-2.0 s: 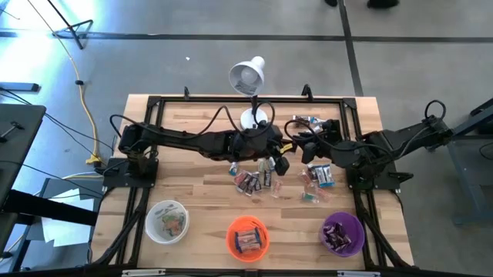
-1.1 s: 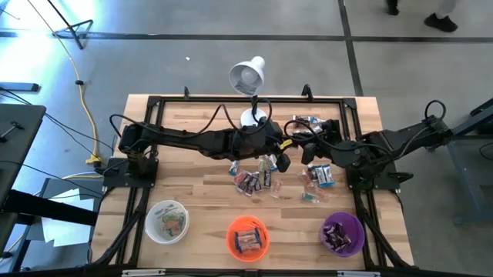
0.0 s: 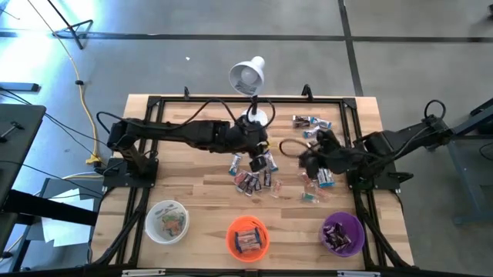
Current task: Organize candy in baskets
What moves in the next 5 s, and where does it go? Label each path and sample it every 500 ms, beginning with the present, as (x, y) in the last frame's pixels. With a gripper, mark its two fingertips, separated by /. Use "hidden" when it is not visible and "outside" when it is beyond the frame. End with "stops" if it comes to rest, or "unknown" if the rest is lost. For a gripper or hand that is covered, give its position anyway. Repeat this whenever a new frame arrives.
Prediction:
robot's left gripper: (267, 140)/(269, 145) (245, 144)/(246, 149) (242, 137)/(244, 142) (242, 153)/(243, 157) (237, 159)/(239, 163) (231, 165)/(233, 168) (230, 163)/(233, 165) (230, 159)/(233, 161) (235, 167)/(238, 169) (235, 168)/(237, 170) (237, 159)/(237, 159)
robot's right gripper: (301, 158)/(302, 158) (335, 220)/(335, 220) (344, 238)/(348, 236) (339, 237)/(347, 232) (343, 210)/(348, 205) (342, 190)/(347, 184) (340, 186)/(345, 180) stops

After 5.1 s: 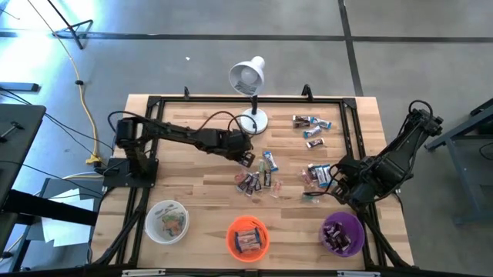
blue-ended wrapped candy: hidden (246, 197) (244, 215) hidden hidden (245, 232) stops
robot's left gripper: (241, 156)/(241, 156) (255, 182)/(255, 182) (238, 229)/(238, 229) (240, 237)/(241, 240) (257, 205)/(259, 212) (263, 169)/(266, 174) (249, 167)/(253, 172) (241, 166)/(244, 172) (213, 156)/(216, 162) (196, 149)/(200, 153) (188, 141)/(192, 146)
robot's right gripper: (339, 183)/(345, 178) (330, 187)/(335, 182) (314, 195)/(319, 192) (315, 196)/(319, 192) (319, 191)/(324, 187) (314, 170)/(319, 166) (296, 161)/(300, 157) (280, 165)/(284, 161) (273, 154)/(276, 150) (268, 156)/(272, 152) (268, 162)/(272, 158)

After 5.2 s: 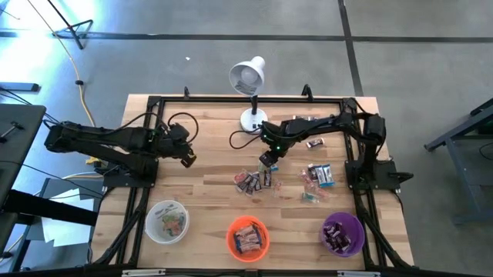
blue-ended wrapped candy: (270, 161) (270, 161) (272, 165) (264, 196) (255, 226) (250, 244) stops
robot's left gripper: (187, 140)/(191, 145) (186, 138)/(190, 143) (185, 137)/(189, 142) (186, 140)/(190, 145) (187, 148)/(190, 153) (187, 149)/(190, 154) (186, 142)/(190, 148) (183, 137)/(187, 143) (181, 134)/(185, 139) stops
robot's right gripper: (268, 162)/(272, 158) (270, 161)/(271, 161) (270, 165)/(270, 165) (265, 217)/(265, 217) (254, 240)/(255, 240) (253, 238)/(256, 235) (271, 189)/(275, 185) (268, 174)/(273, 172) (267, 180)/(272, 179) (262, 184)/(269, 182) (266, 183)/(267, 183)

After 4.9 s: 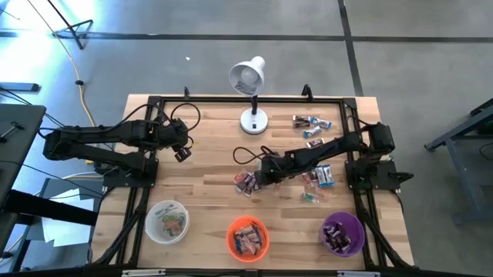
robot's left gripper: (181, 133)/(185, 138) (180, 129)/(184, 134) (178, 125)/(182, 130) (185, 123)/(190, 127) (186, 124)/(190, 128) (184, 121)/(189, 126) (183, 120)/(187, 125) (184, 124)/(189, 128) (183, 126)/(187, 131) (181, 123)/(185, 129) (178, 120)/(182, 125)
robot's right gripper: (266, 182)/(267, 182) (275, 185)/(275, 185) (318, 207)/(318, 207) (344, 238)/(347, 237) (304, 199)/(312, 198) (267, 167)/(272, 168) (252, 181)/(258, 181) (254, 186)/(260, 185) (254, 185)/(260, 184) (253, 192)/(259, 191) (258, 190)/(259, 190)

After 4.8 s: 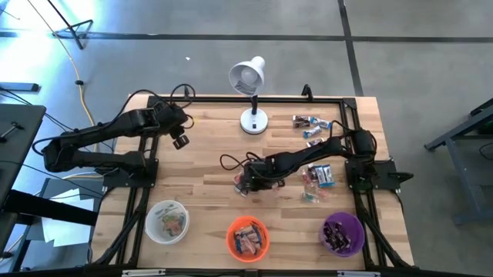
robot's left gripper: (179, 121)/(183, 126) (178, 119)/(181, 124) (179, 118)/(182, 123) (183, 115)/(186, 120) (185, 113)/(189, 118) (185, 116)/(189, 120) (184, 116)/(188, 121) (182, 118)/(185, 124) (182, 117)/(185, 123) (177, 112)/(180, 118) (178, 113)/(181, 119)
robot's right gripper: (257, 190)/(260, 190) (265, 188)/(265, 188) (282, 193)/(282, 193) (325, 240)/(325, 240) (334, 233)/(334, 233) (326, 227)/(335, 226) (276, 185)/(283, 185) (243, 183)/(249, 184) (253, 192)/(259, 193) (250, 188)/(256, 189) (256, 193)/(263, 194)

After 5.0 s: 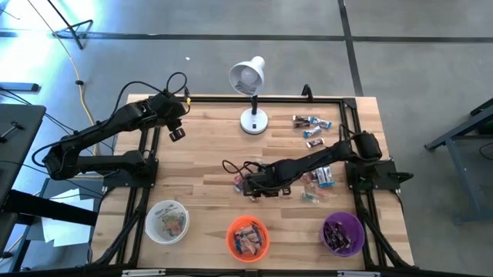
brown wrapped candy: (253, 192) (250, 191) hidden (263, 185) (299, 211) hidden hidden hidden hidden hidden (336, 238)
robot's left gripper: (178, 113)/(181, 119) (177, 113)/(180, 119) (177, 113)/(181, 119) (178, 114)/(181, 120) (180, 112)/(183, 118) (186, 105)/(190, 110) (184, 108)/(188, 113) (187, 104)/(191, 108) (190, 103)/(195, 108) (193, 111)/(196, 116) (190, 115)/(193, 120)
robot's right gripper: (256, 193)/(263, 194) (253, 192)/(259, 192) (258, 191)/(259, 191) (265, 185)/(265, 185) (295, 206)/(295, 206) (348, 231)/(348, 231) (346, 227)/(353, 224) (342, 239)/(348, 234) (312, 231)/(318, 228) (256, 181)/(262, 179) (243, 179)/(248, 179)

